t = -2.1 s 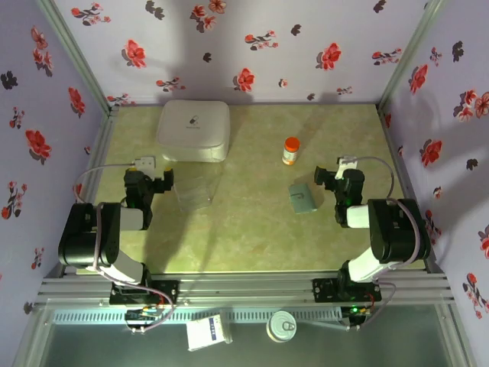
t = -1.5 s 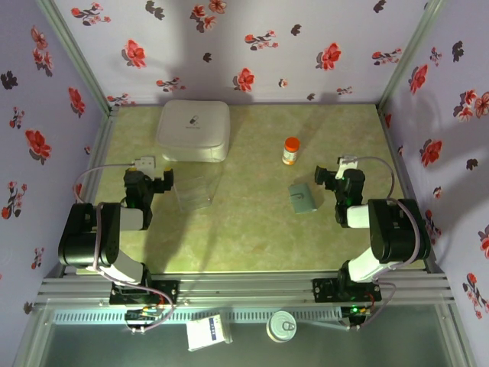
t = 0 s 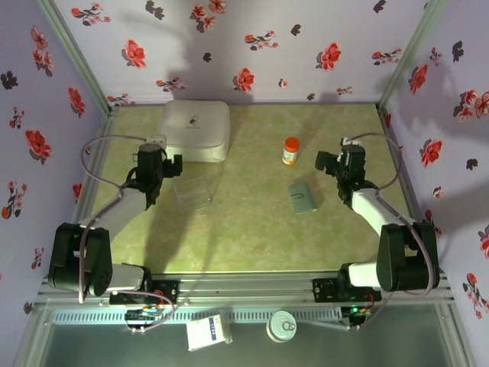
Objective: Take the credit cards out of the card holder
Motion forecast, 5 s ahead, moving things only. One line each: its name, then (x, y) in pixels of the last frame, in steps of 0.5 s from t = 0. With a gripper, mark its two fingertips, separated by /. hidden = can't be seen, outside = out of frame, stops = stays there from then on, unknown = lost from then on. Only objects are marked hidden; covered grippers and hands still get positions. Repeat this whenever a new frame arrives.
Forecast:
clear plastic tray: (193, 194) (193, 194) (193, 194) (193, 194) (194, 193) (204, 186) (230, 168) (249, 162) (255, 163) stops
robot's left gripper: (146, 156)/(174, 156) (150, 170)/(176, 163) (165, 193)/(176, 189) (174, 201)/(179, 199) (177, 201)/(179, 200) (183, 194)/(183, 194) (213, 174)/(213, 174) (234, 167)/(234, 167) (239, 165)/(239, 165) (240, 166)/(241, 166) (241, 167)/(244, 167)
robot's right gripper: (324, 155)/(350, 161) (313, 168)/(336, 174) (311, 170)/(334, 177) (310, 171)/(333, 178) (309, 172)/(332, 178) (310, 172)/(333, 178) (312, 172)/(335, 179) (313, 176)/(336, 183) stops

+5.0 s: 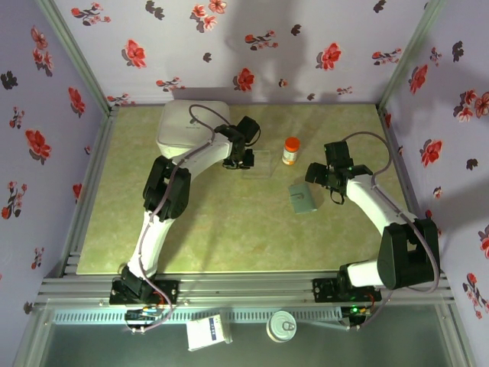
green card holder: (302, 198) (302, 198) (302, 198) (300, 203) (297, 210) (302, 219) (306, 224) (306, 224) (305, 223) (303, 223) (276, 212)
robot's left gripper: (241, 167)/(244, 167) (239, 160)/(245, 160) (230, 159)/(239, 158) (225, 155)/(235, 154) (223, 158)/(234, 156) (221, 159)/(232, 157) (221, 160)/(233, 158) (222, 161)/(233, 160) (224, 163)/(236, 161) (223, 164)/(235, 162) (204, 173)/(215, 170)
robot's right gripper: (313, 176)/(336, 183) (306, 181)/(328, 190) (295, 184)/(316, 193) (281, 182)/(300, 188) (266, 195)/(286, 198) (258, 215)/(279, 214) (272, 220)/(297, 219) (292, 218)/(319, 216) (291, 223)/(316, 222) (291, 222)/(312, 222) (260, 203)/(279, 203)

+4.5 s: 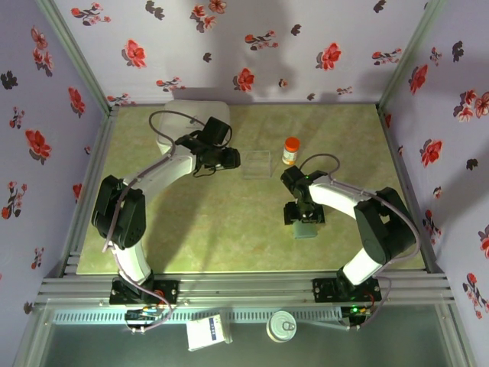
green card holder: (305, 223) (277, 213) (250, 202) stops
robot's left gripper: (224, 163)/(236, 162) (206, 172)/(217, 169) (198, 181)/(209, 178) (207, 185)/(216, 182) (228, 187)/(228, 187) (236, 190)/(236, 190) (236, 193)/(236, 193) (243, 201)/(243, 201) (243, 204)/(243, 204) (242, 203)/(242, 203) (237, 205)/(237, 205)
robot's right gripper: (292, 223)/(313, 222) (263, 205)/(282, 204) (239, 200)/(258, 200) (239, 198)/(261, 198) (250, 195)/(262, 195) (250, 197)/(257, 197) (249, 199)/(256, 200) (251, 201)/(255, 201) (253, 200)/(254, 200) (257, 199)/(258, 199) (265, 198)/(265, 198)

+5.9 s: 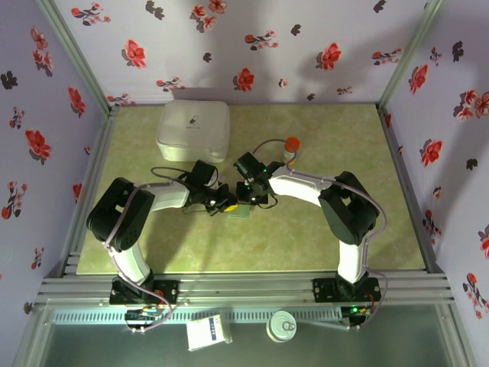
green card holder: (240, 203) (239, 203) (239, 203) (238, 203) (235, 203) (225, 203) (222, 203) (223, 203) (225, 203) (230, 203) (237, 204)
robot's left gripper: (236, 206)/(236, 206) (235, 207)/(235, 207) (235, 207)/(235, 207) (235, 207)/(235, 207) (233, 206)/(233, 206) (227, 200)/(229, 199) (216, 202)/(221, 200) (208, 204)/(213, 202) (212, 204)/(216, 202) (213, 203)/(217, 201) (214, 196)/(217, 194)
robot's right gripper: (244, 201)/(244, 201) (245, 202)/(245, 202) (247, 201)/(247, 201) (264, 204)/(264, 204) (263, 204)/(269, 203) (251, 201)/(261, 204) (245, 198)/(255, 201) (239, 197)/(250, 201) (237, 199)/(243, 202) (244, 200)/(245, 200) (251, 198)/(252, 198)

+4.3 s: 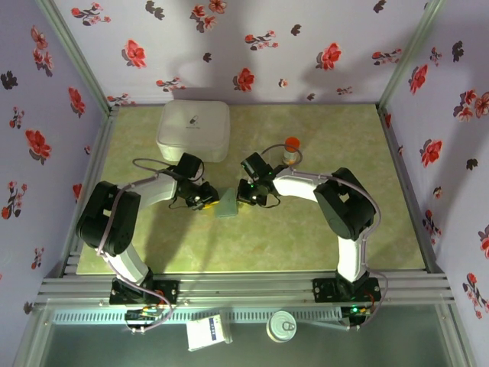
green card holder: (226, 203) (235, 204) (241, 205) (242, 201) (241, 202) (241, 202) (244, 202) stops
robot's left gripper: (213, 204)/(217, 201) (215, 198)/(218, 196) (214, 190)/(217, 188) (213, 188)/(216, 186) (215, 188)/(217, 186) (226, 195)/(226, 195) (230, 201)/(230, 201) (227, 198)/(227, 198) (227, 198)/(227, 198) (223, 204)/(223, 204) (222, 204)/(222, 204)
robot's right gripper: (240, 200)/(242, 200) (250, 198)/(251, 199) (253, 196)/(254, 196) (249, 191)/(250, 191) (245, 186)/(246, 186) (258, 188)/(259, 188) (276, 199)/(277, 199) (277, 202)/(278, 202) (274, 200)/(275, 200) (274, 200)/(274, 200) (275, 201)/(279, 201)

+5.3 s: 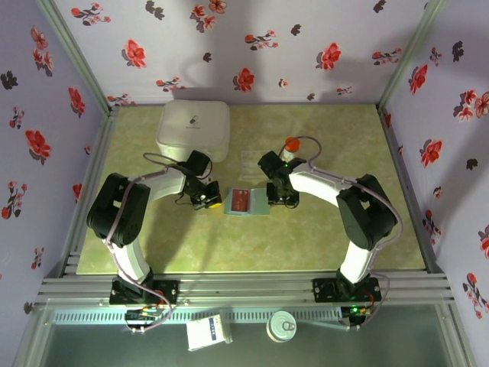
robot's left gripper: (219, 204)/(219, 204) (226, 199)/(226, 199) (227, 202)/(227, 202) (227, 203)/(227, 203) (227, 203)/(227, 203) (227, 201)/(227, 201) (228, 199)/(228, 199) (232, 193)/(232, 193) (236, 200)/(236, 200) stops
robot's right gripper: (276, 201)/(286, 202) (267, 188)/(278, 188) (253, 199)/(269, 198) (258, 202)/(280, 201) (257, 203)/(281, 203) (258, 202)/(280, 201) (258, 201)/(279, 199) (256, 193)/(277, 193) (253, 193)/(261, 194) (256, 201)/(261, 202) (255, 199)/(260, 200)

